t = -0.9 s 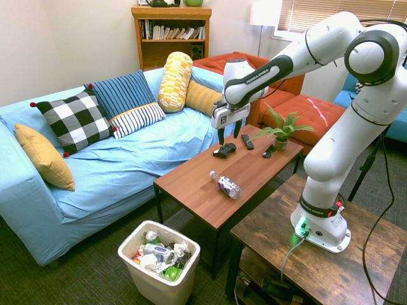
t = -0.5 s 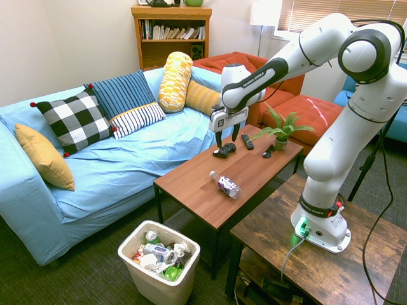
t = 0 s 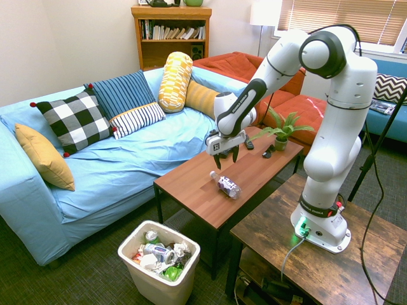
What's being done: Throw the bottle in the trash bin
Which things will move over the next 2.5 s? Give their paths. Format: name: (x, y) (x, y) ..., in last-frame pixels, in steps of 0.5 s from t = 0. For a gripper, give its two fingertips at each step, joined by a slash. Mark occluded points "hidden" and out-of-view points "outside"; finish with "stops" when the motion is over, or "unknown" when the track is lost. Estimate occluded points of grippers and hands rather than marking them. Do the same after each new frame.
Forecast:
clear plastic Hint bottle: (226, 185) (226, 185) (226, 186) (220, 191) (201, 206) (182, 221)
robot gripper: (219, 170)/(235, 162) (220, 187)/(235, 179) (219, 190)/(232, 183) (213, 195)/(224, 188) (194, 210)/(204, 202) (175, 226)/(184, 216)

